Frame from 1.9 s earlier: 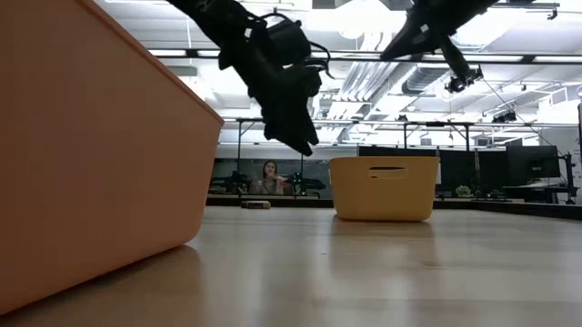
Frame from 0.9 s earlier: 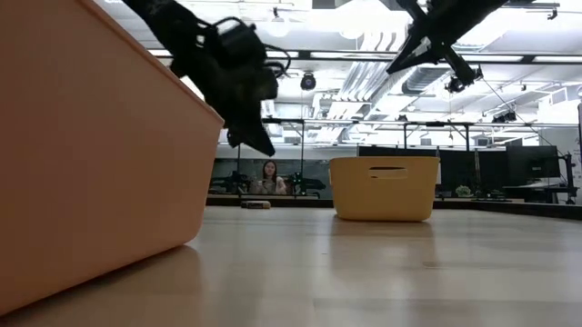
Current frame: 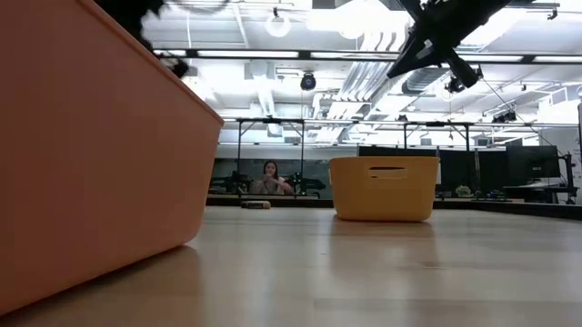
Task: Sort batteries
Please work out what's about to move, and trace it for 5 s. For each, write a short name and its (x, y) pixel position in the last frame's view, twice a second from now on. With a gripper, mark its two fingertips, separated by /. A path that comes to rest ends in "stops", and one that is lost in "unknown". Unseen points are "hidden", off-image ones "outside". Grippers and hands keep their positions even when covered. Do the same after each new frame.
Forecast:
orange plastic basket: (86, 154) (86, 154) (89, 162) (98, 168) stops
black and copper battery: (256, 205) (256, 205) (256, 205) (256, 205) (256, 205) (256, 205) (256, 205) (256, 203) (281, 94) (193, 56) hidden
robot's left gripper: (123, 70)/(123, 70) (112, 59)/(112, 59) (105, 163)/(105, 163) (163, 132)/(163, 132) (250, 135)/(250, 135) (272, 178)/(278, 178) (262, 199)/(269, 199) (262, 194)/(262, 194) (286, 88)/(286, 86) (202, 48)/(201, 45) (140, 93)/(130, 77)
robot's right gripper: (388, 77)/(388, 77) (389, 79)/(389, 79) (388, 79)/(388, 79) (388, 79)/(388, 79) (385, 82)/(385, 82) (390, 90)/(390, 90) (390, 90)/(390, 90) (390, 90)/(390, 90) (387, 90)/(387, 90) (385, 90)/(385, 90) (388, 94)/(388, 94)

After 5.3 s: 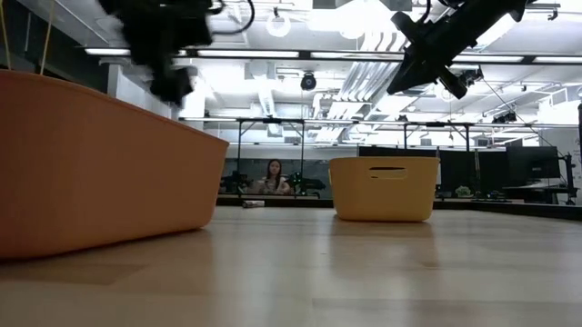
dark cylindrical battery: (253, 204) (252, 204) (252, 204) (215, 143) (178, 81) hidden hidden hidden hidden hidden hidden
robot's left gripper: (174, 97)/(161, 70) (251, 160)/(263, 158) (243, 195)/(257, 197) (260, 181)/(261, 181) (210, 77)/(209, 74) (102, 89)/(89, 77) (234, 102)/(236, 96) (249, 179)/(258, 180) (246, 192)/(255, 197) (249, 194)/(250, 195) (251, 192)/(251, 192)

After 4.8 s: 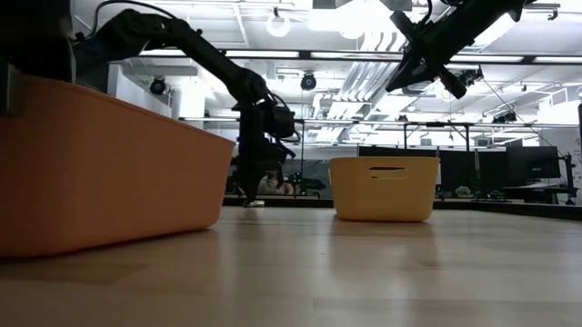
orange plastic basket: (102, 168) (102, 168) (101, 167) (101, 167) (101, 168) (102, 166) (103, 167) (104, 167) (106, 167) (126, 164) (127, 171)
robot's left gripper: (250, 192)/(250, 192) (252, 191)/(255, 192) (250, 192)/(255, 193) (253, 193)/(258, 195) (250, 193)/(256, 195) (247, 186)/(252, 188) (275, 184)/(283, 184) (263, 188)/(270, 189) (257, 191)/(264, 192) (251, 194)/(255, 196) (247, 195)/(250, 197)

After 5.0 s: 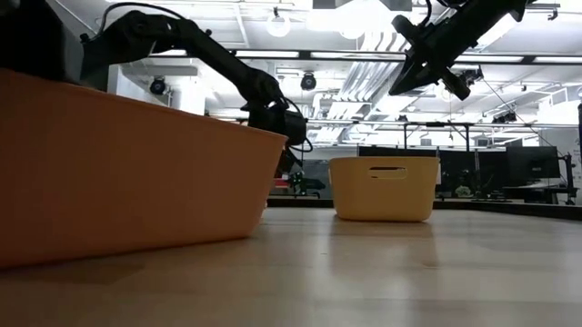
robot's left gripper: (247, 195)/(250, 197) (249, 195)/(250, 196) (254, 173)/(254, 173) (278, 175)/(278, 175) (278, 163)/(278, 163) (275, 174)/(275, 174) (278, 158)/(278, 158) (281, 188)/(281, 188) (266, 199)/(266, 199) (244, 169)/(244, 169) (222, 200)/(231, 200)

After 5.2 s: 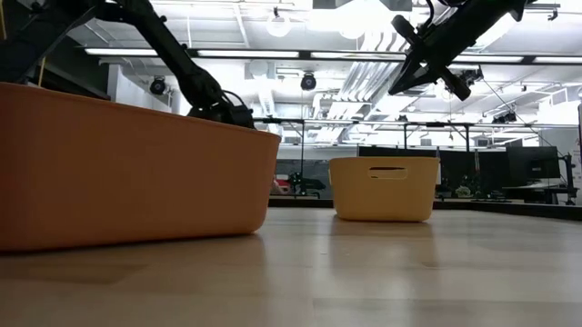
robot's left gripper: (217, 208)/(225, 208) (238, 172)/(239, 171) (339, 89)/(340, 86) (385, 93)/(390, 88) (326, 77)/(336, 62) (219, 67)/(219, 67) (191, 86)/(191, 86) (191, 86)/(191, 85) (180, 75)/(180, 75) (166, 62)/(165, 62) (157, 72)/(157, 72)
robot's right gripper: (389, 94)/(389, 94) (386, 82)/(386, 82) (401, 50)/(401, 50) (400, 50)/(400, 50) (398, 49)/(398, 49) (395, 50)/(395, 50) (399, 38)/(399, 38) (445, 25)/(445, 25) (432, 58)/(432, 58) (440, 115)/(440, 115) (450, 147)/(450, 148)

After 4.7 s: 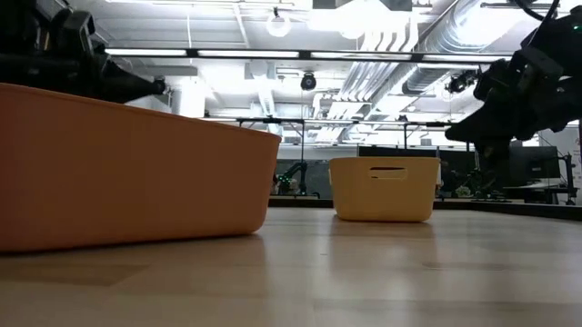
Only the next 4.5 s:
robot's left gripper: (159, 81)/(159, 81) (156, 70)/(156, 70) (158, 75)/(158, 75) (157, 74)/(157, 73) (157, 74)/(157, 74) (156, 71)/(156, 71) (152, 70)/(152, 70) (150, 67)/(150, 67) (151, 73)/(151, 73) (151, 73)/(151, 73)
robot's right gripper: (445, 136)/(445, 136) (450, 143)/(450, 143) (457, 67)/(457, 67) (456, 76)/(456, 76) (453, 91)/(453, 91) stops

